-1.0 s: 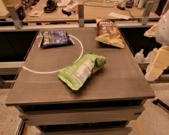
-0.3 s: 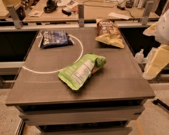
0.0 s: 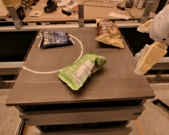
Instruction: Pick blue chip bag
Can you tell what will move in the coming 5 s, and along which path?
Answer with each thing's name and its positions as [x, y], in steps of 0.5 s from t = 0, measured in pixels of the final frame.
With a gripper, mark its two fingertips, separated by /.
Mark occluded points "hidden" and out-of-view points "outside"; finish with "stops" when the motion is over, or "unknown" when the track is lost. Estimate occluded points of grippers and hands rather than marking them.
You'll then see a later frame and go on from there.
robot gripper: [138, 72]/[138, 29] [124, 64]/[130, 24] [111, 56]/[124, 20] [100, 50]/[118, 17] [93, 46]/[113, 15] [83, 49]/[101, 16] [76, 48]/[90, 17] [70, 47]/[81, 18] [64, 45]/[76, 18] [60, 45]/[70, 21] [57, 45]/[66, 25]

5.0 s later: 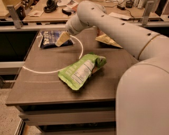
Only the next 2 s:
robot gripper: [57, 45]/[66, 25] [57, 44]/[64, 29] [59, 45]/[63, 34] [59, 44]/[62, 36] [59, 44]/[62, 36]

